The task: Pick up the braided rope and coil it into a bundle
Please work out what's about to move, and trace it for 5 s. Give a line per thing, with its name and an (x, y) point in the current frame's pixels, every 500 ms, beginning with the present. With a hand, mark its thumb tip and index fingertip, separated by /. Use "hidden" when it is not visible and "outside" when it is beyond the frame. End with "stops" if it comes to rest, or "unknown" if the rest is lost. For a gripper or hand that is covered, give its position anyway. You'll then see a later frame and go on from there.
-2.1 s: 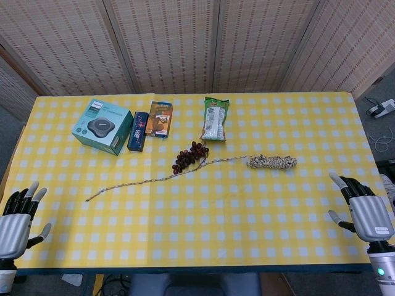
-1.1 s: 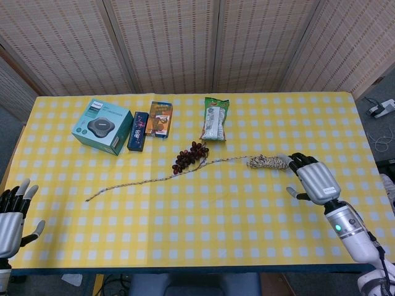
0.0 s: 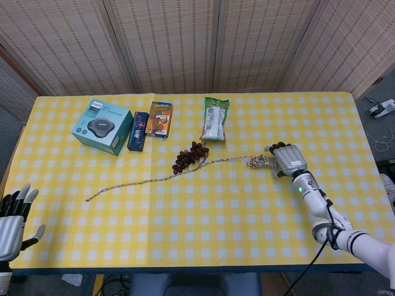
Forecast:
braided rope: (230, 165) (229, 166) (228, 166) (226, 164) (223, 160) (222, 162) (222, 164) stops
left robot hand: (44, 226)/(37, 190) (45, 226)/(39, 191) (46, 225)/(40, 189) (51, 216)/(47, 183) (60, 200)/(61, 175) (80, 192)/(82, 175) (99, 190)/(101, 178) (109, 191)/(112, 182) (113, 191)/(115, 185) stops
right robot hand: (274, 169)/(265, 149) (271, 169)/(266, 155) (269, 170)/(265, 157) (265, 169)/(262, 156) (260, 164)/(257, 151) (257, 166)/(254, 153) (256, 168)/(253, 155) (257, 169)/(253, 156) stops

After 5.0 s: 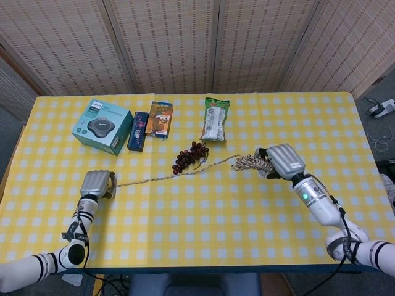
braided rope: (223, 165) (224, 165) (223, 164) (214, 161) (193, 158) (172, 158) (159, 166) (156, 170) (160, 171) (173, 159) (185, 140)
left robot hand: (115, 189)/(115, 186) (115, 189)/(115, 186) (110, 183)/(110, 179) (103, 173)/(103, 168) (110, 164)/(110, 159) (131, 158)/(132, 153) (150, 145)/(150, 140) (151, 135)/(152, 131) (135, 128)/(135, 123) (127, 138)/(127, 133) (119, 147)/(118, 142)
right robot hand: (259, 170)/(256, 156) (260, 169)/(257, 156) (258, 168)/(255, 154) (243, 166)/(240, 152) (212, 163)/(208, 148) (181, 163)/(177, 148) (164, 172)/(159, 157) (161, 180)/(153, 163) (169, 184)/(159, 165) (178, 169)/(174, 149) (189, 149)/(191, 128)

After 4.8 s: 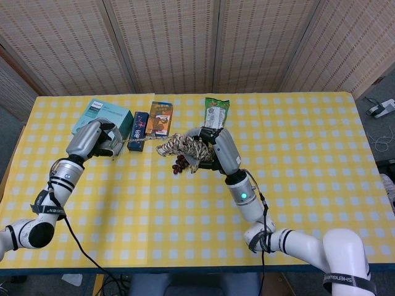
braided rope: (181, 146) (189, 131) (179, 132) (170, 136) (164, 150) (154, 161) (150, 171) (154, 171) (159, 163) (167, 153) (175, 146)
left robot hand: (121, 144)/(120, 139) (115, 151)/(114, 146) (127, 152)/(126, 147) (143, 154)/(143, 148) (157, 152)/(158, 146) (153, 140)/(153, 135) (146, 135)/(146, 130) (136, 134)/(137, 129) (132, 145)/(132, 140) (125, 154)/(124, 150) (120, 159)/(119, 155)
right robot hand: (186, 156)/(186, 135) (195, 138)/(200, 117) (185, 138)/(188, 118) (174, 142)/(175, 123) (164, 155)/(160, 137) (156, 168)/(151, 151) (153, 180)/(147, 162) (158, 181)/(154, 161) (161, 173)/(159, 152) (165, 160)/(170, 139) (176, 152)/(181, 131)

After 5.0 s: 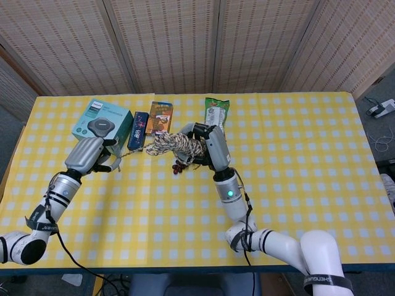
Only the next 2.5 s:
braided rope: (175, 146) (182, 141) (178, 142) (186, 147) (201, 151) (216, 154)
left robot hand: (120, 159)/(119, 155) (117, 163)/(116, 159) (118, 165)/(119, 160) (109, 164)/(109, 141) (88, 163)/(87, 129) (66, 162)/(63, 130)
right robot hand: (176, 152)/(181, 131) (183, 146)/(187, 126) (180, 149)/(183, 129) (187, 152)/(190, 133) (201, 157)/(203, 137) (215, 160)/(217, 139)

